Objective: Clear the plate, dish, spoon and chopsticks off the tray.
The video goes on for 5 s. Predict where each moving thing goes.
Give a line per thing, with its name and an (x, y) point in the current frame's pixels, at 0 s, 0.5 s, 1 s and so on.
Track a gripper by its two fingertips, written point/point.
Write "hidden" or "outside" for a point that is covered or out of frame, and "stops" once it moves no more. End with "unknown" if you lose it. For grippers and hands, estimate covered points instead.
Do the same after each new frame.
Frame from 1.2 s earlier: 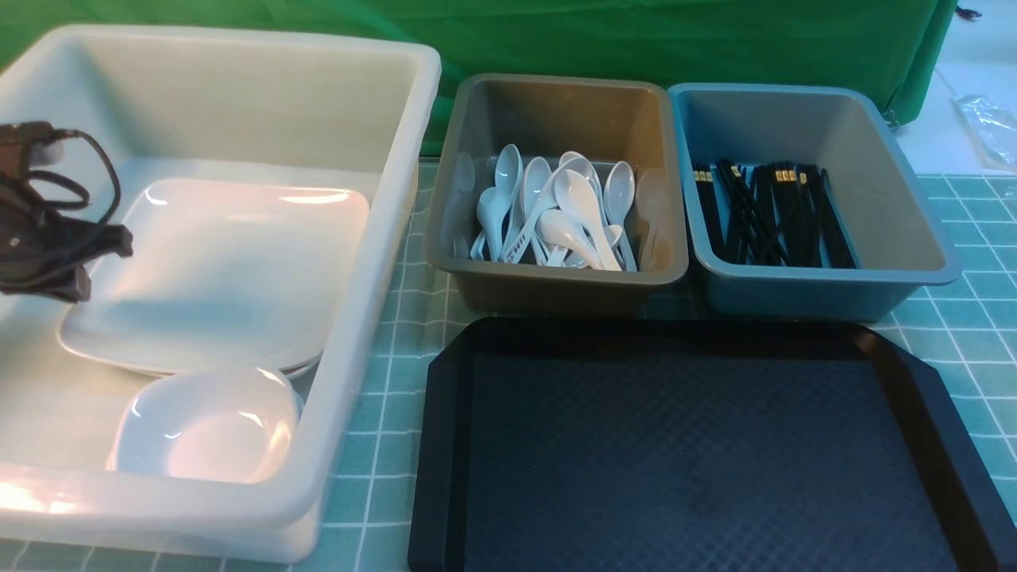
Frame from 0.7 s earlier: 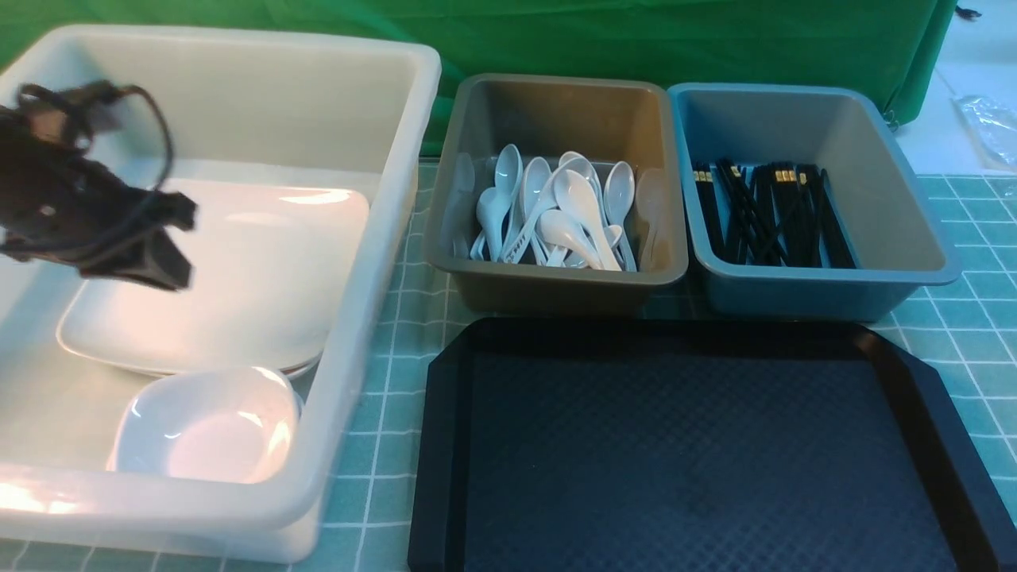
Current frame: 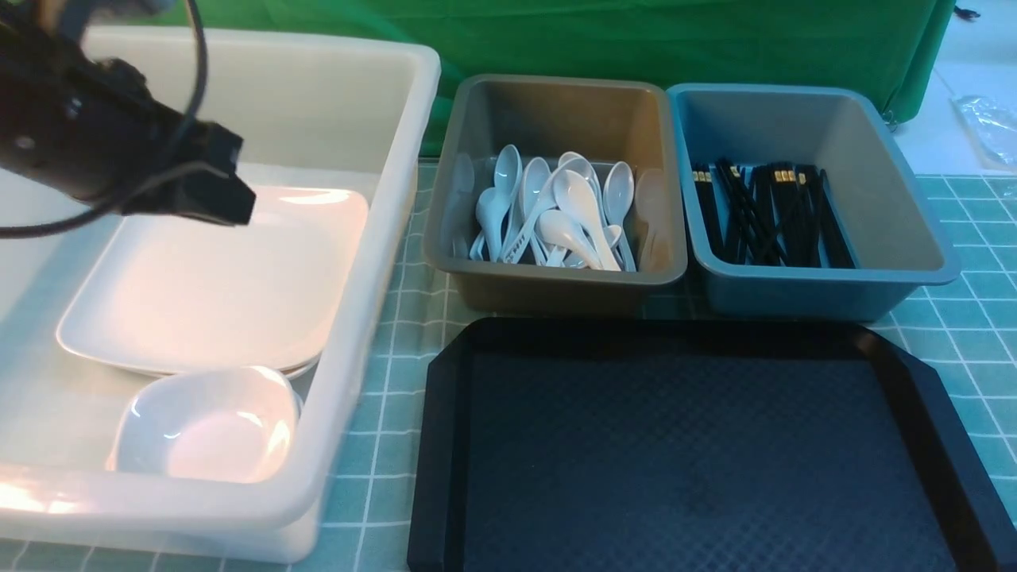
robot's left gripper: (241, 206)/(243, 206) (151, 257)/(153, 257) (122, 413)/(123, 413) (113, 421)/(115, 421) (20, 417)/(23, 417) (27, 507)/(30, 508) stops

